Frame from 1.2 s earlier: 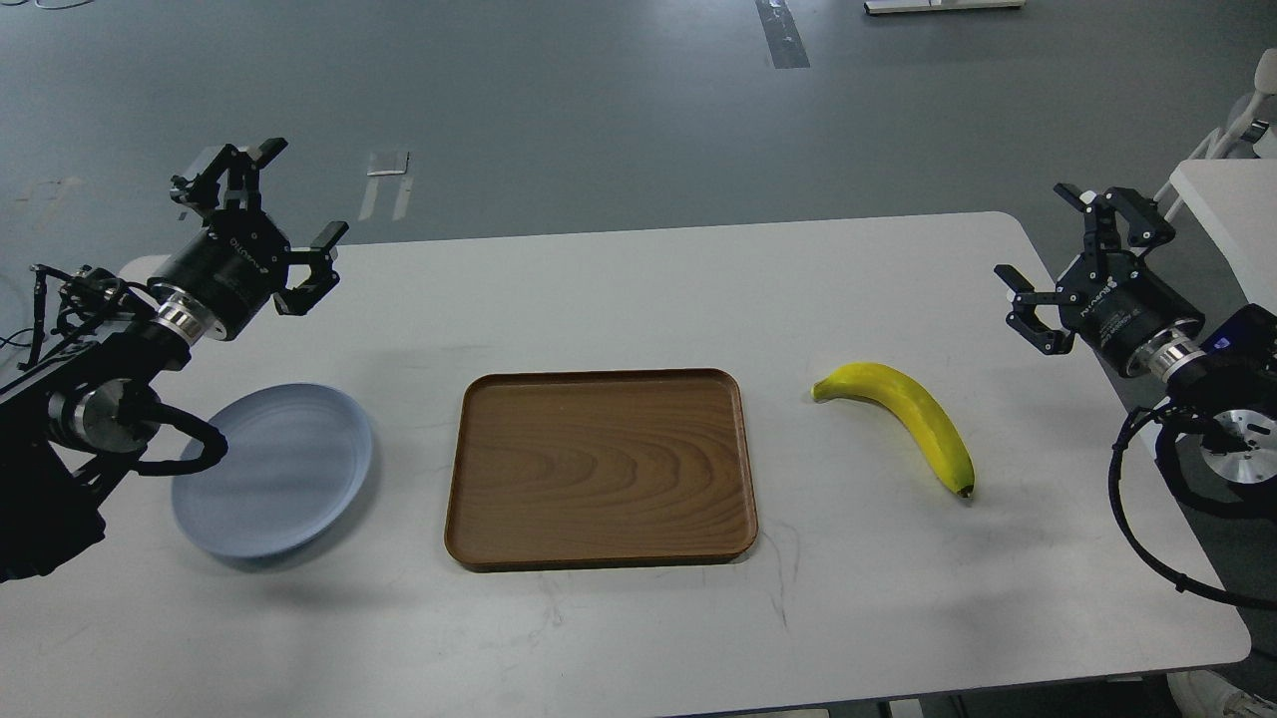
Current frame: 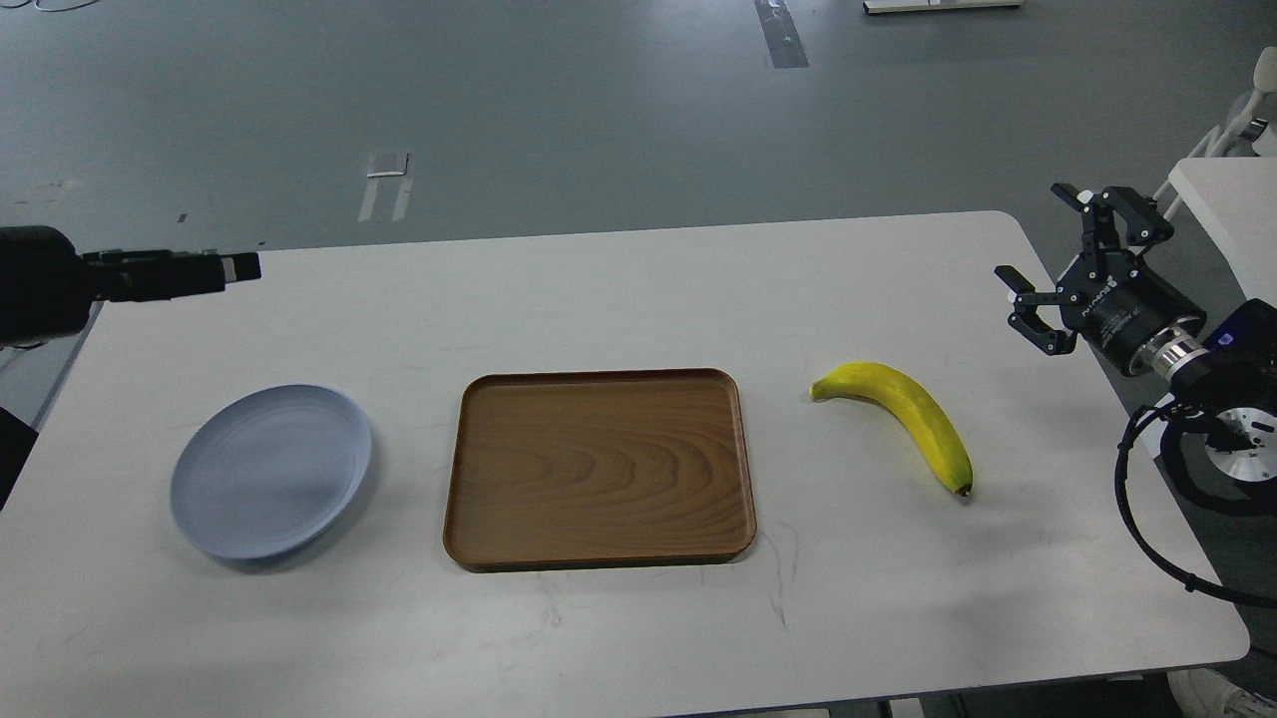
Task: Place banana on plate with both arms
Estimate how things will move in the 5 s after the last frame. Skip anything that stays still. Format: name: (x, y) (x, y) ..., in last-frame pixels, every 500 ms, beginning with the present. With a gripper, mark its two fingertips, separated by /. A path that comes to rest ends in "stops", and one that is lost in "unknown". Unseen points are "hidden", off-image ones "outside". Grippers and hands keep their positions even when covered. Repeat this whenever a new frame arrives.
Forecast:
light blue plate: (271, 471) (271, 471) (271, 471) (270, 477) (290, 442) (438, 390) (582, 405) (626, 448) stops
robot's left gripper: (263, 225)/(205, 233) (197, 429)/(122, 409) (206, 455)/(144, 451) (183, 465)/(182, 465) (200, 445)/(200, 445) (364, 291)/(364, 291) (560, 363)/(560, 363) (585, 387)/(567, 378) (585, 333)/(531, 324) (305, 88)/(350, 171) (207, 103)/(279, 179)
robot's right gripper: (1063, 180)/(1007, 256) (1059, 184)/(1005, 260) (1059, 187)/(1005, 263) (1059, 190)/(1005, 265) (1060, 187)/(1005, 263) (1085, 180)/(1028, 256) (1161, 177)/(1102, 255) (1169, 184)/(1110, 262) (1168, 187)/(1109, 265) (1126, 203)/(1081, 281) (984, 241)/(1030, 274)

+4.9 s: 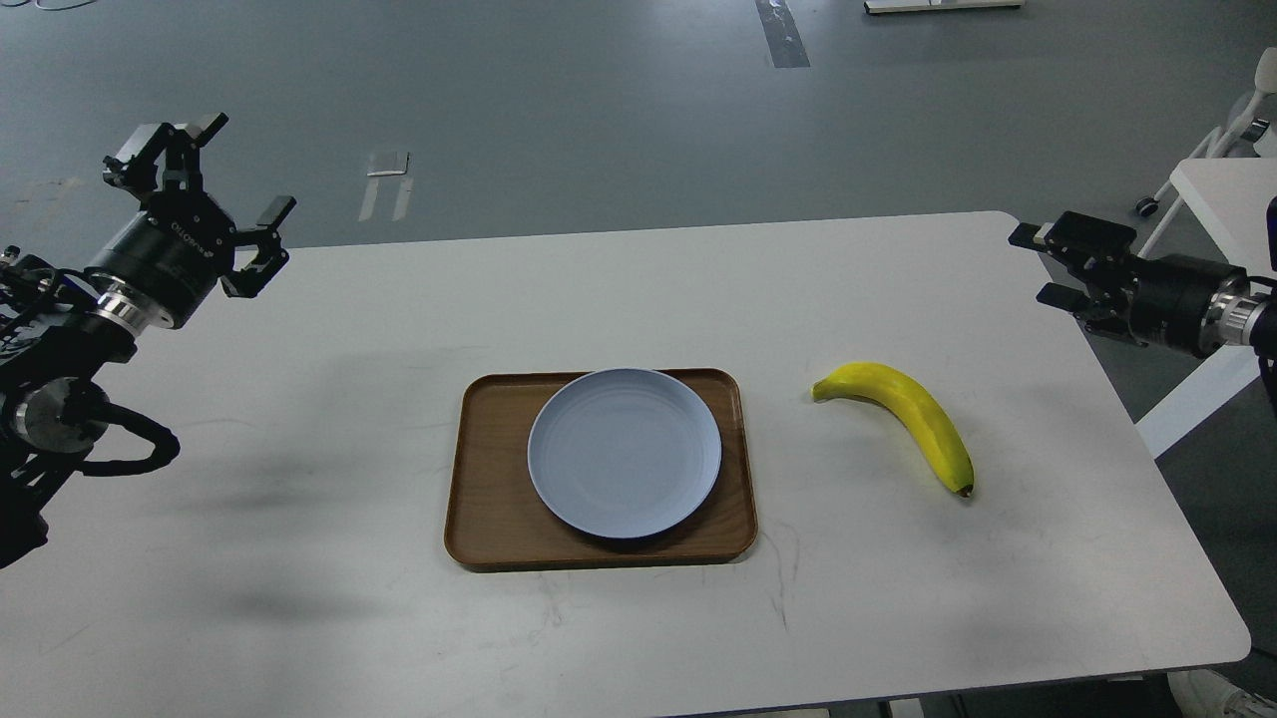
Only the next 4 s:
yellow banana: (908, 413) (908, 413) (910, 409) (905, 369) (758, 306) (650, 405) (609, 422) (615, 430) (619, 435)
robot's right gripper: (1011, 225)/(1041, 277) (917, 390)/(976, 368) (922, 412)/(935, 405) (944, 368)/(944, 368) (767, 307)/(767, 307) (676, 413)/(680, 408) (621, 443)/(661, 404) (631, 193)/(689, 205) unknown

